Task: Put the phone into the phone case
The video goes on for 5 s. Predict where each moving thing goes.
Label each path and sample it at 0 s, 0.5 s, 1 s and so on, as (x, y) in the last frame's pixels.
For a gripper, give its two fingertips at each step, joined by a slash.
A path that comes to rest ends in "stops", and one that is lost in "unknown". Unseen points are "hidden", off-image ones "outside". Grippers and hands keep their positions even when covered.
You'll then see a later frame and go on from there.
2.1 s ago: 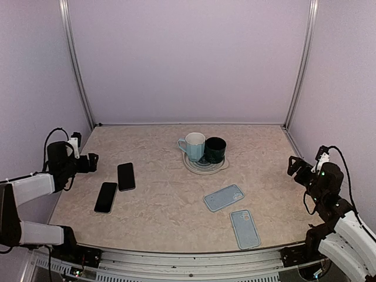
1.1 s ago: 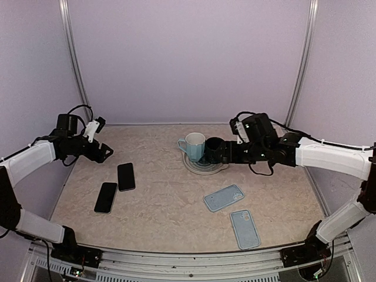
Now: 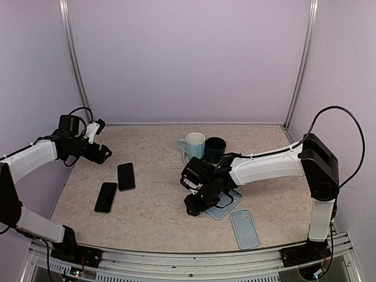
black phone: (126, 177) (126, 177) (126, 177) (126, 177) (126, 177) (132, 180) (140, 186) (144, 191) (152, 193) stops
light blue phone case: (224, 204) (224, 204) (220, 204) (212, 203) stops
robot's left gripper: (95, 146)/(111, 153) (96, 147)/(111, 154) (97, 149)/(112, 156) (104, 156)/(121, 163) (106, 166)/(120, 164) (120, 171)/(131, 167) (136, 186)/(145, 179) (127, 193)/(136, 189) (142, 208)/(151, 205) (142, 183)/(153, 181) (109, 156)/(123, 150)
robot's right gripper: (189, 212)/(199, 207) (214, 191)/(228, 189) (214, 196)/(218, 195) (194, 202)/(201, 200) (186, 186)/(199, 182) (176, 181)/(192, 177) (173, 183)/(192, 179) (167, 188)/(177, 186) (164, 187)/(170, 185) (163, 182)/(184, 178) (142, 195)/(164, 188)

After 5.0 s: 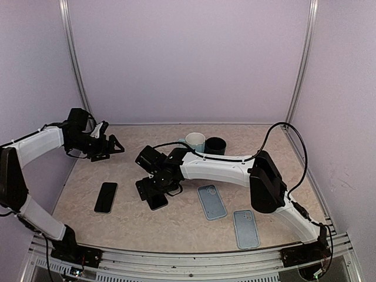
black phone: (154, 193) (154, 193) (156, 195) (163, 199) (173, 202) (177, 200) (183, 196) (203, 201) (218, 208) (213, 204) (215, 204)
robot's left gripper: (109, 156)/(123, 150) (110, 154)/(124, 148) (121, 158)/(135, 155) (129, 167)/(144, 166) (135, 177)/(150, 175) (146, 181)/(159, 177) (156, 171)/(168, 166) (164, 168)/(176, 165) (173, 177)/(186, 176) (176, 182)/(189, 181) (180, 185)/(193, 185)
robot's right gripper: (142, 195)/(164, 188) (143, 203)/(163, 192) (154, 207)/(169, 199) (162, 210)/(176, 201) (172, 212)/(186, 203) (176, 212)/(190, 203) (175, 207)/(191, 199) (200, 206)/(218, 202) (215, 214)/(233, 211) (207, 212)/(224, 207) (211, 212)/(229, 206)

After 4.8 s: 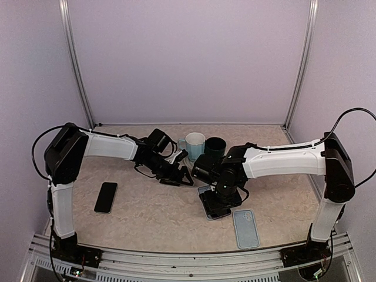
robot's left gripper: (179, 184)/(192, 184) (180, 185)/(193, 185) (182, 186)/(196, 187) (187, 184)/(200, 185) (195, 186)/(205, 189) (194, 185)/(204, 189) (192, 184)/(202, 188) (192, 178)/(201, 182) (194, 180)/(202, 184) (195, 183)/(202, 185) (196, 184)/(202, 186)
robot's right gripper: (209, 211)/(227, 206) (209, 210)/(227, 205) (210, 212)/(228, 206) (210, 213)/(227, 207) (206, 210)/(223, 205) (200, 210)/(224, 204) (198, 195)/(220, 186) (208, 204)/(210, 181) (215, 229)/(211, 221) (214, 225)/(212, 218) (213, 220)/(211, 215)

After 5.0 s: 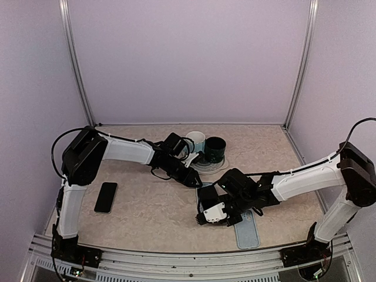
robot's left gripper: (196, 184)/(202, 186) (196, 184)/(201, 187) (196, 184)/(201, 187) (194, 182)/(200, 185) (188, 187)/(194, 190) (191, 197)/(196, 199) (192, 197)/(197, 199) (190, 191)/(195, 193) (187, 183)/(192, 185) (189, 186)/(194, 188) (192, 189)/(197, 191)
robot's right gripper: (213, 221)/(211, 215) (209, 216)/(207, 210) (201, 211)/(200, 199) (208, 176)/(218, 170) (218, 195)/(223, 195) (215, 198)/(217, 198) (212, 197)/(216, 197) (211, 191)/(216, 190) (208, 203)/(208, 203) (201, 205)/(201, 205) (213, 184)/(221, 183)

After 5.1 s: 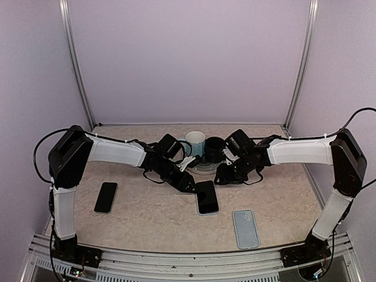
robot's left gripper: (192, 189)/(197, 192) (192, 194)/(197, 196) (193, 194)/(197, 196) (194, 194)/(198, 196) (194, 194)/(198, 196) (193, 194)/(198, 196) (194, 194)/(198, 196) (194, 194)/(198, 196) (194, 193)/(198, 195) (191, 170)/(197, 174) (173, 159)/(181, 164)
robot's right gripper: (215, 183)/(224, 182) (216, 190)/(220, 190) (214, 191)/(217, 191) (213, 191)/(213, 191) (213, 193)/(213, 193) (206, 191)/(215, 189) (213, 209)/(221, 208) (216, 209)/(217, 209) (211, 209)/(218, 207) (220, 196)/(231, 194) (217, 213)/(230, 210)

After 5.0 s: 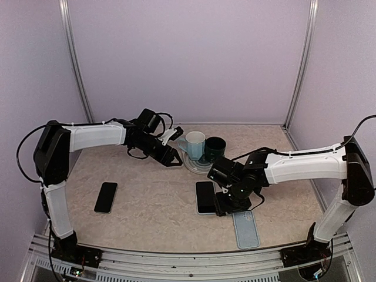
black phone with light rim: (106, 197) (106, 197) (106, 197) (106, 197) (106, 197) (106, 197) (106, 197) (106, 197) (106, 197) (106, 197) (135, 195)
light blue phone case: (246, 229) (246, 229) (246, 229) (246, 229) (246, 229) (246, 221) (244, 203) (243, 198) stops
robot's left gripper: (173, 159)/(181, 164) (167, 158)/(175, 163) (162, 154)/(171, 158) (160, 149)/(172, 155) (158, 148)/(171, 155) (158, 148)/(171, 156) (157, 147)/(169, 155) (143, 143)/(156, 153) (86, 157)/(98, 166) (85, 190)/(92, 198) (116, 197)/(120, 208)
robot's right gripper: (217, 213)/(230, 210) (206, 201)/(216, 199) (206, 199)/(218, 195) (237, 220)/(255, 218) (235, 233)/(248, 231) (236, 227)/(236, 227) (228, 198)/(236, 197) (220, 196)/(222, 195) (212, 205)/(214, 205) (207, 197)/(215, 194) (204, 196)/(213, 193)

